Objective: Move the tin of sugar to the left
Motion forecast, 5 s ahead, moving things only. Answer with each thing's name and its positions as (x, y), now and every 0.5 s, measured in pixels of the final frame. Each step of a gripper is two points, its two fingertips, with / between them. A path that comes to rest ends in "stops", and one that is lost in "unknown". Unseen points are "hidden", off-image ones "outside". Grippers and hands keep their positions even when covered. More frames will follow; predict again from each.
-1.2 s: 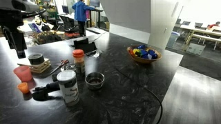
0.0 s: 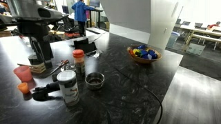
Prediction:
white sugar tin: (69, 88) (69, 88) (69, 88) (69, 88) (69, 88) (69, 88) (65, 83) (58, 73) (50, 63) (36, 60) (20, 58)
gripper: (50, 67)/(42, 60) (50, 69)/(43, 62) (62, 79)/(55, 70) (67, 83)/(61, 73) (67, 88)/(62, 77) (70, 88)/(66, 79) (70, 88)/(66, 78) (66, 73)/(62, 64) (52, 57)/(46, 50) (39, 52)/(29, 47) (23, 53)/(10, 49)

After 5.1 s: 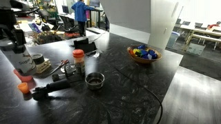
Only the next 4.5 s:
white sugar tin: (18, 58) (17, 57) (9, 59) (6, 64) (2, 70) (3, 76) (5, 81) stops
gripper: (22, 52)/(9, 49) (21, 52)/(7, 48) (10, 52)/outside outside (1, 63)/outside (4, 70)/outside (6, 73)/outside (5, 65)/outside (5, 65)/outside (7, 61)/outside

